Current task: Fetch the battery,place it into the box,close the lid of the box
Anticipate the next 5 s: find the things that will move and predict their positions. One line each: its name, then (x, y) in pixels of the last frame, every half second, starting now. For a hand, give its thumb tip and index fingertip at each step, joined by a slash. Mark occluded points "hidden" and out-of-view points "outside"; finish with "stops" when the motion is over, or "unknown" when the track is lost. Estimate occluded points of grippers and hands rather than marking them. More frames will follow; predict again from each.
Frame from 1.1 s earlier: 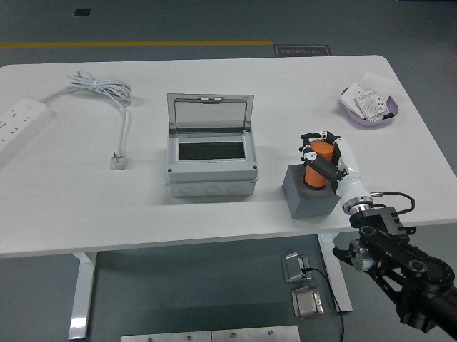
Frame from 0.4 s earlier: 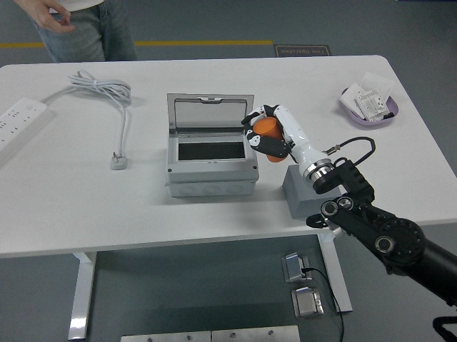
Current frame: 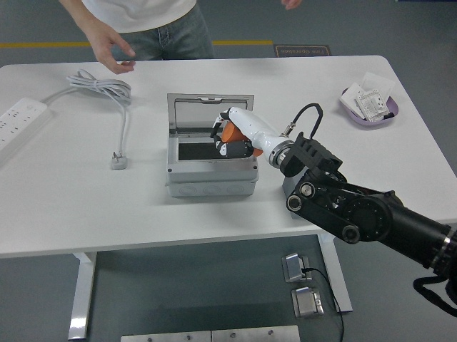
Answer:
orange cylindrical battery: (241, 139) (231, 141) (228, 138) (224, 140) (219, 146) (214, 157) stops
transparent hinged box lid: (210, 113) (210, 113) (210, 113) (210, 113) (210, 113) (210, 113) (210, 113) (210, 113) (211, 122) (210, 135) (208, 151)
white and black robot hand: (218, 144)/(212, 135) (210, 147)/(204, 140) (207, 145)/(201, 138) (201, 147)/(194, 138) (199, 141)/(189, 116) (199, 137)/(190, 107) (208, 95)/(199, 66) (221, 103)/(217, 79) (220, 123)/(213, 98) (224, 139)/(215, 115) (231, 151)/(221, 127)
human hand on the left: (134, 55)/(133, 69) (174, 124)/(168, 141) stops
human hand on the right: (283, 3)/(288, 9) (240, 114)/(260, 130) (247, 117)/(256, 132) (247, 118)/(255, 132) (247, 120)/(254, 133) (247, 121)/(255, 136) (243, 125)/(254, 141) (243, 125)/(254, 141) (244, 125)/(254, 141) stops

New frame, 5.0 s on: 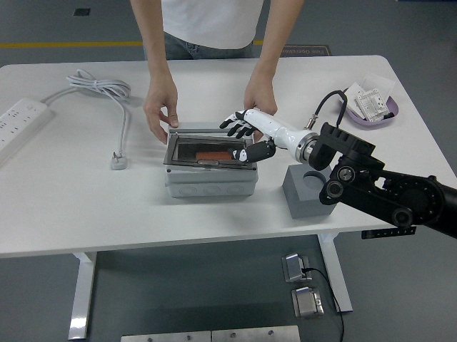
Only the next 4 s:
white and black robot hand: (231, 151)/(221, 127) (290, 133)/(287, 108) (363, 137)/(371, 108) (407, 140)/(414, 104) (403, 139)/(408, 103) (405, 140)/(410, 104) (404, 141)/(409, 105) (402, 144)/(407, 110) (401, 140)/(406, 106)
human hand on the left: (175, 126)/(167, 142) (76, 7)/(82, 22) outside outside outside outside outside outside outside
human hand on the right: (246, 122)/(255, 141) (161, 58)/(171, 66) outside outside outside outside outside outside outside

